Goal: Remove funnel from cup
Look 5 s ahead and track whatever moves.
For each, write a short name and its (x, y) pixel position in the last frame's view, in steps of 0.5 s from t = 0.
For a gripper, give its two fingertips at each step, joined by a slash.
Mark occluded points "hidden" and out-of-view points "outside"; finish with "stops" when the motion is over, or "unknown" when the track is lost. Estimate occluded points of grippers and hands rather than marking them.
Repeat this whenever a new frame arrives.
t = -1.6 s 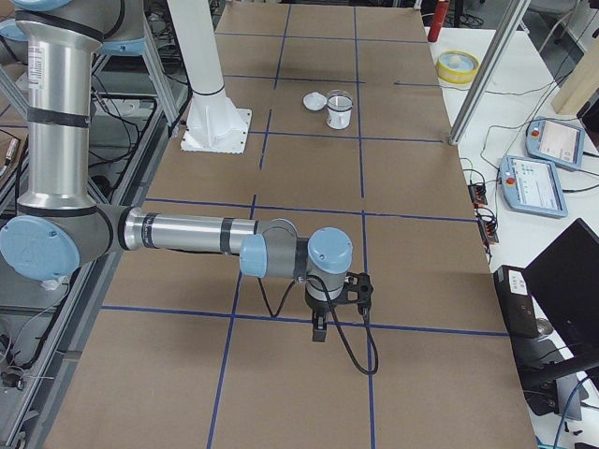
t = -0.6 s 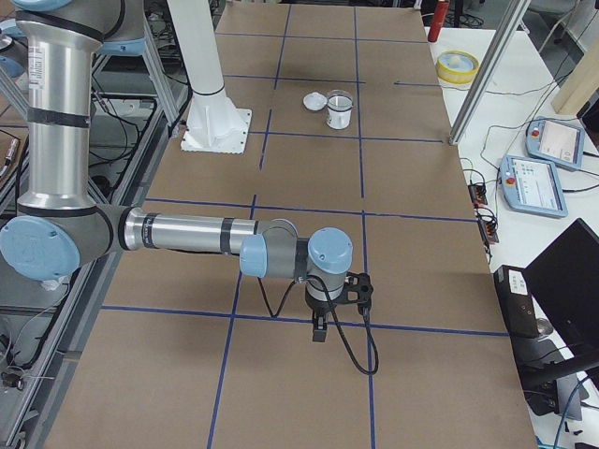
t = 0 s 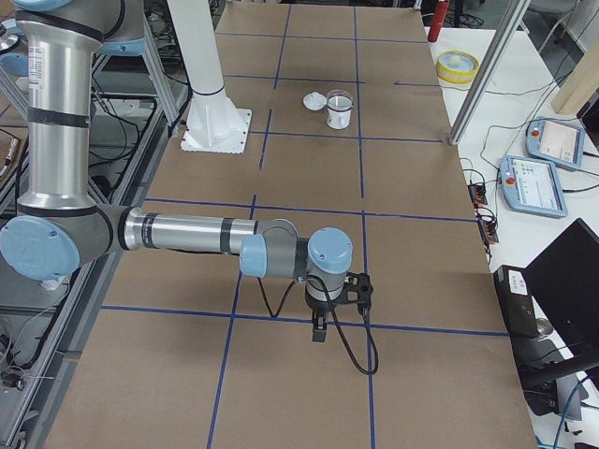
clear glass funnel: (340, 100) (340, 100) (340, 100) (340, 100) (340, 100) (340, 100) (340, 98) (340, 95) (349, 80) (360, 65) (377, 72)
robot's left gripper: outside (379, 23)/(380, 29) (361, 67)/(368, 76) (349, 92)/(357, 104) (341, 101)/(347, 113) (343, 109)/(344, 112) (344, 110)/(344, 111) (345, 105)/(345, 106) (346, 83)/(346, 83) (367, 66)/(367, 67) (397, 71)/(397, 71)

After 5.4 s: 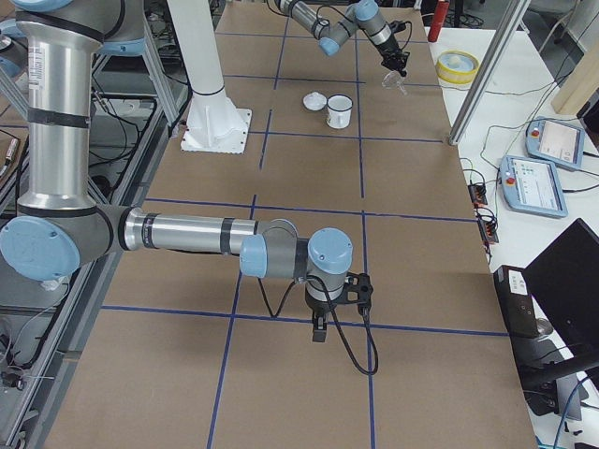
clear glass funnel: (393, 81) (391, 87) (389, 93) (388, 97) stops
robot's left gripper: (402, 79)/(403, 79) (400, 87)/(401, 87) (397, 90)/(398, 90) (394, 93)/(396, 92) (384, 91)/(396, 88) (354, 70)/(362, 76) (333, 64)/(336, 73) (323, 85)/(325, 96) (322, 90)/(324, 100) (319, 91)/(320, 102) (315, 95)/(315, 104)

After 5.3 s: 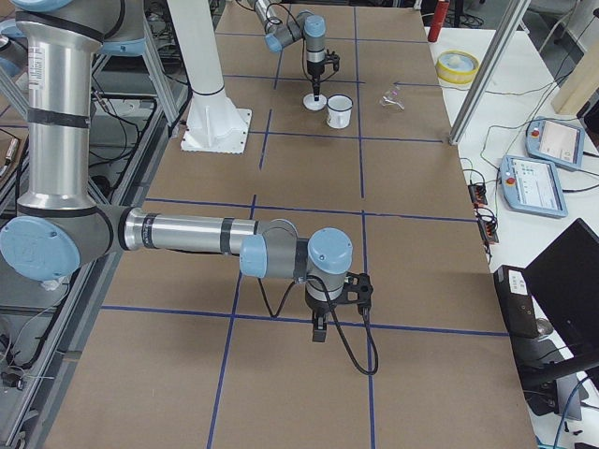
white round lid: (314, 101) (314, 101) (314, 101) (320, 94) (327, 85) (338, 82) (346, 88) (344, 93) (342, 97) stops
robot's left gripper: (315, 96)/(315, 104) (314, 96)/(315, 103) (314, 97)/(315, 102) (312, 89)/(312, 94) (318, 77)/(318, 81) (339, 77)/(341, 82) (347, 85)/(349, 90) (347, 88)/(349, 93) (341, 92)/(343, 97) (338, 94)/(339, 99) (337, 93)/(338, 98)

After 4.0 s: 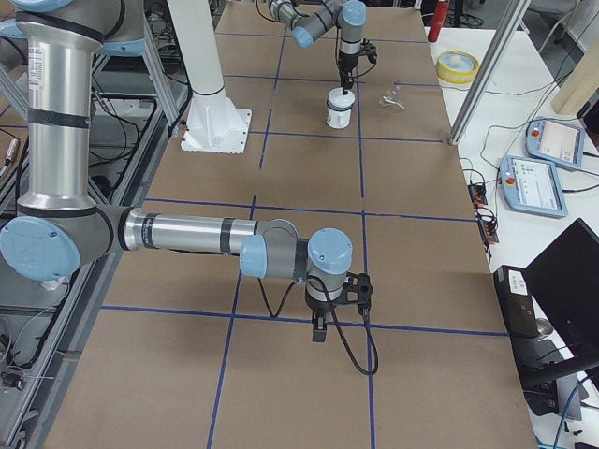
robot's left gripper: (341, 92)/(343, 97) (338, 94)/(339, 99) (337, 93)/(338, 98) (336, 95)/(338, 100) (337, 95)/(338, 100) (337, 95)/(339, 100) (339, 94)/(341, 98) (341, 96)/(343, 101) (341, 93)/(344, 101) (350, 63)/(352, 73) (367, 15)/(363, 26)

